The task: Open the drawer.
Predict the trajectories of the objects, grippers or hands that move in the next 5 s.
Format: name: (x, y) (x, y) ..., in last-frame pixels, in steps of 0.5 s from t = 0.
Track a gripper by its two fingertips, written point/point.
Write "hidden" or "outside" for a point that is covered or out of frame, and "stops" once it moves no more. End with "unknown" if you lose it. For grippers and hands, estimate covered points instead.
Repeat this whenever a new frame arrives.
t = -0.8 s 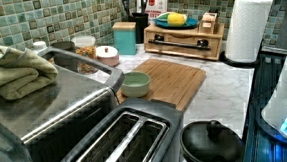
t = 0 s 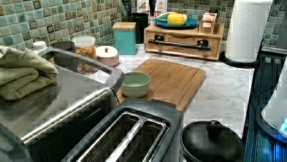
robot gripper: (130, 19)/(152, 13) (149, 30)/(161, 22) (157, 40)/(163, 29) (162, 38)/(167, 28) (169, 40)/(173, 30) (166, 44)/(171, 33) (164, 45)/(169, 34) (163, 45)/(168, 35) (169, 52)/(172, 41) (175, 60)/(177, 48) (172, 58)/(174, 48)

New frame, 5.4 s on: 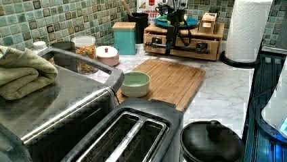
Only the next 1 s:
wooden drawer with black handle: (183, 43) (180, 46) (176, 51)
robot gripper: (167, 55)/(170, 48) (162, 60)/(164, 53) (156, 68)/(159, 61)

